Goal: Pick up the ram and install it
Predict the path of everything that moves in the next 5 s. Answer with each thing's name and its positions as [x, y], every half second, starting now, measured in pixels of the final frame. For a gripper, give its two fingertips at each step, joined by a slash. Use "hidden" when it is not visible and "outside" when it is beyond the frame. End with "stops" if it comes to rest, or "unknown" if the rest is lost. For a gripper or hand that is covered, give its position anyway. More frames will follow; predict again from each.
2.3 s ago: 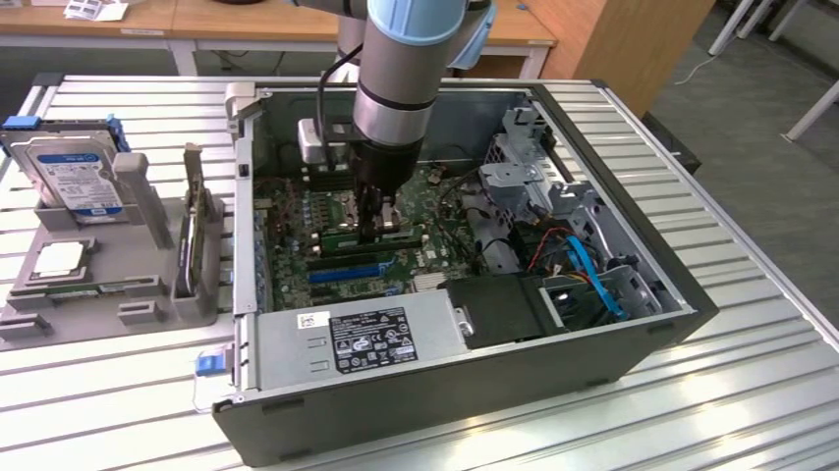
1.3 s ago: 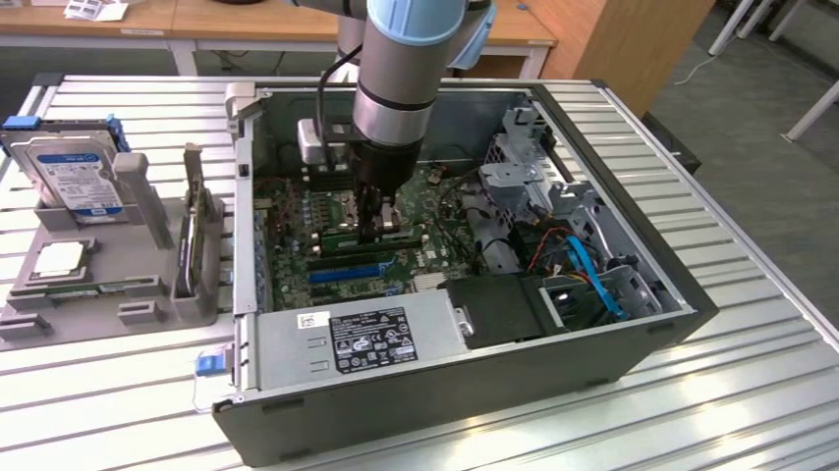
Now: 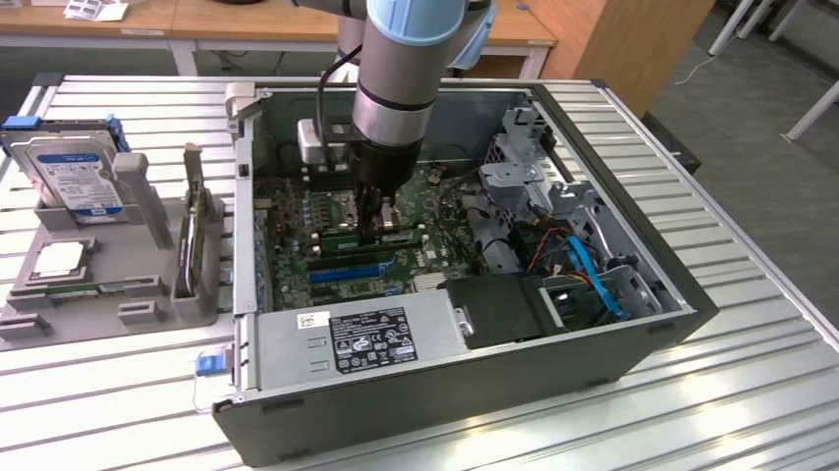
gripper: [362, 237]/[364, 243] [362, 234]/[364, 241] [363, 223]/[365, 230] [366, 215]/[367, 216] [384, 214]/[384, 215] [402, 212]/[402, 213] [411, 202]/[411, 202] [411, 202]/[411, 202] [411, 202]/[411, 202] [411, 199]/[411, 200] [412, 194]/[412, 195]

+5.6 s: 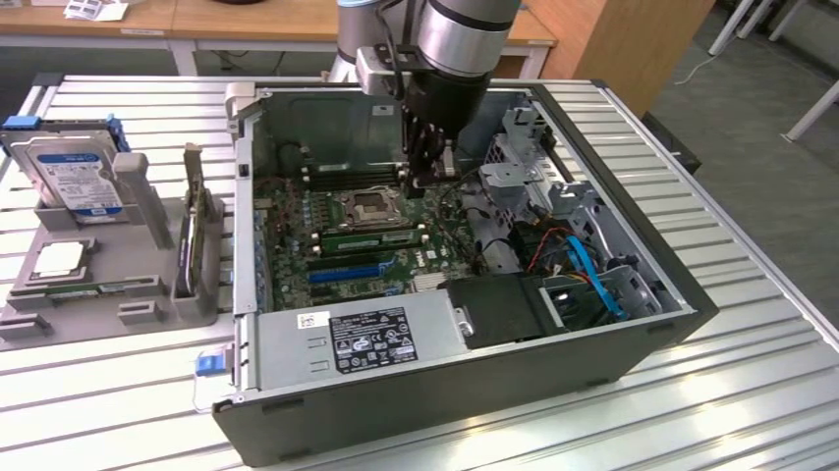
gripper: [412, 194]/[412, 195] [411, 197]/[411, 198] [410, 203]/[410, 203] [412, 208]/[412, 208] [413, 213]/[414, 213] [412, 218]/[413, 218] [412, 223]/[412, 223] [412, 225]/[412, 226] [411, 226]/[411, 226] [410, 231]/[410, 231] [405, 232]/[405, 232]

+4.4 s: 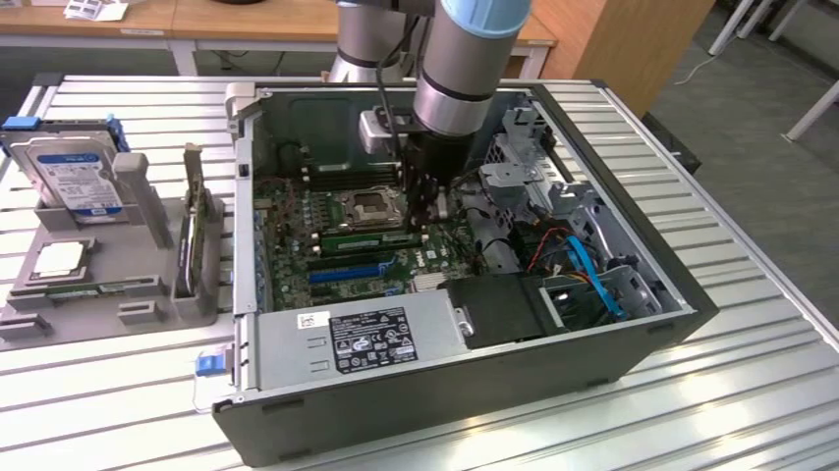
gripper: [410, 230]/[410, 230] [408, 232]/[408, 233] [392, 233]/[392, 233] [375, 234]/[375, 235] [358, 234]/[358, 234] [341, 234]/[341, 235] [330, 235]/[330, 236] [330, 239]/[330, 239] [330, 238]/[330, 238] [342, 233]/[342, 234] [360, 232]/[360, 232]

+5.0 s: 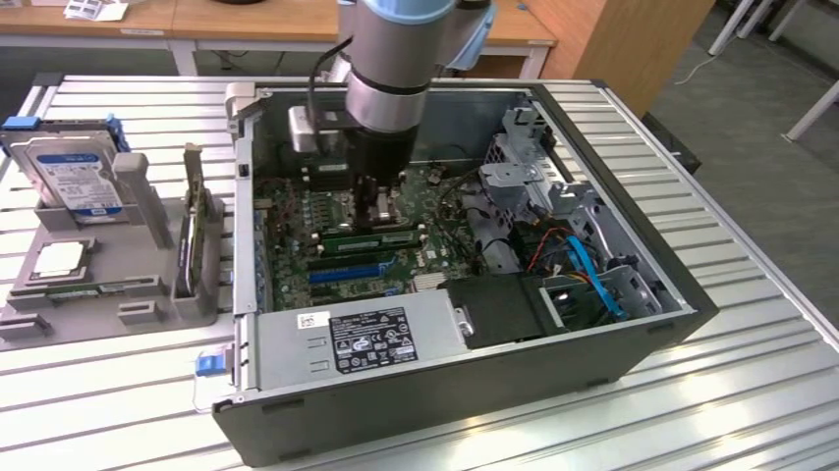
gripper: [360, 232]/[360, 232] [377, 230]/[378, 231] [388, 223]/[389, 223] [392, 210]/[392, 211] [394, 197]/[395, 198] [397, 183]/[397, 184] [401, 168]/[401, 168] [404, 159]/[404, 160] stops

